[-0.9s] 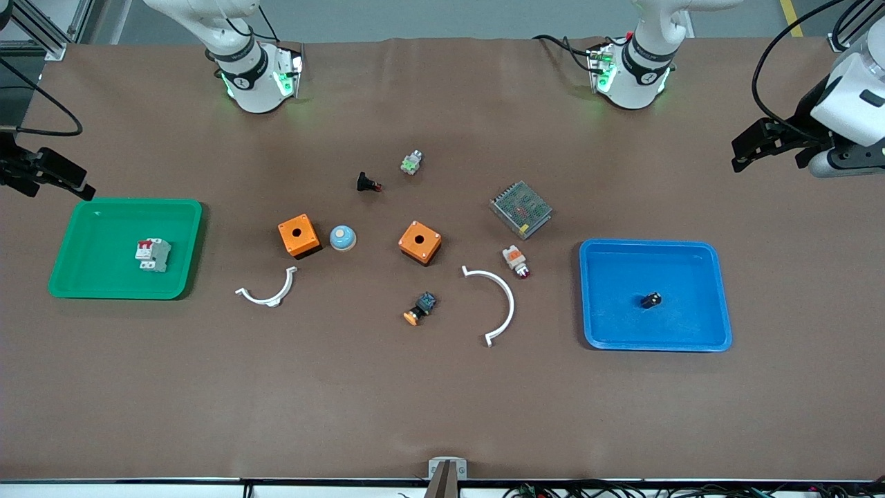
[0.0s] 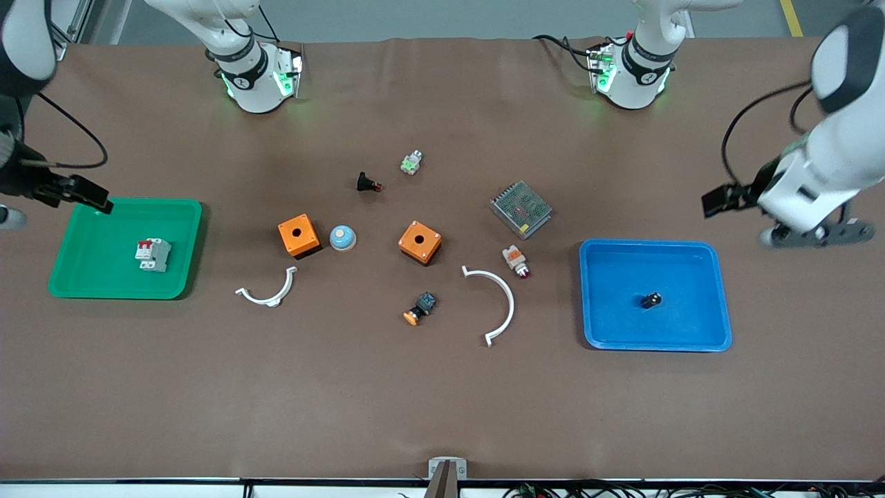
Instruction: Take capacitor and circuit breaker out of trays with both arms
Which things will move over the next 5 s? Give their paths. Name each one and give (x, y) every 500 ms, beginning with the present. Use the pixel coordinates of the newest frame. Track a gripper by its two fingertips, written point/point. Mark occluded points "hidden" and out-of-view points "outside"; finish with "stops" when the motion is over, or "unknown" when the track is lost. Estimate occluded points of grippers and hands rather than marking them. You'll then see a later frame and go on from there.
white and red circuit breaker: (153, 255) (153, 255) (156, 256) (158, 258) (160, 260) (220, 267) (279, 273) (314, 278) stops
small black capacitor: (651, 300) (651, 300) (651, 300) (651, 300) (651, 300) hidden hidden hidden hidden (477, 232) (477, 232)
robot's left gripper: (706, 216)/(758, 212) (658, 277)/(697, 274) (646, 295)/(673, 292) (641, 303)/(665, 301) (644, 303)/(658, 302) (580, 274)/(595, 274) (482, 234)/(495, 232) (469, 236)/(482, 233) (476, 263)/(511, 250) (614, 297)/(659, 280) (711, 236)/(769, 227)
robot's right gripper: (62, 204)/(109, 210) (94, 241)/(133, 242) (129, 252)/(162, 252) (145, 253)/(160, 253) (154, 258)/(169, 258) (221, 261)/(236, 264) (291, 262)/(305, 268) (309, 272)/(322, 278) (287, 270)/(314, 285) (192, 256)/(226, 271) (129, 233)/(170, 238)

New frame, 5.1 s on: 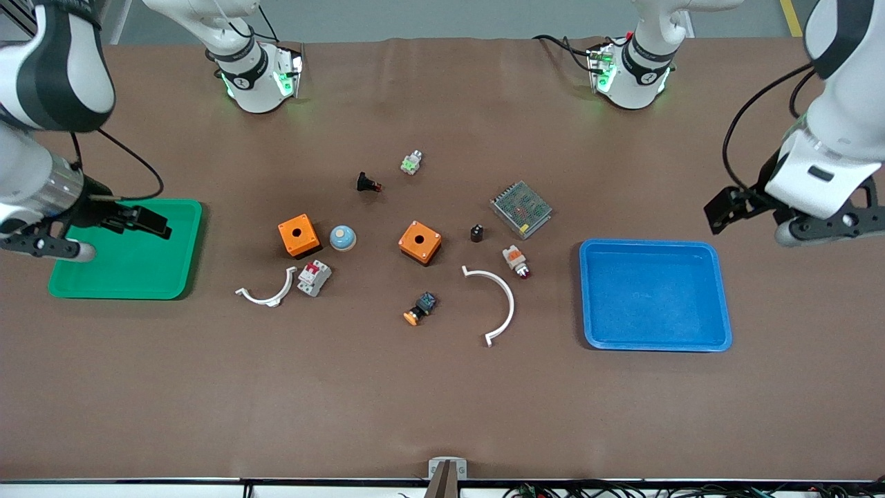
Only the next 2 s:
robot's left gripper: (716, 227)/(774, 218) (730, 180)/(787, 175) (725, 171)/(782, 166) stops
robot's right gripper: (124, 228)/(166, 233) (77, 197)/(126, 201) (57, 190)/(109, 194) stops

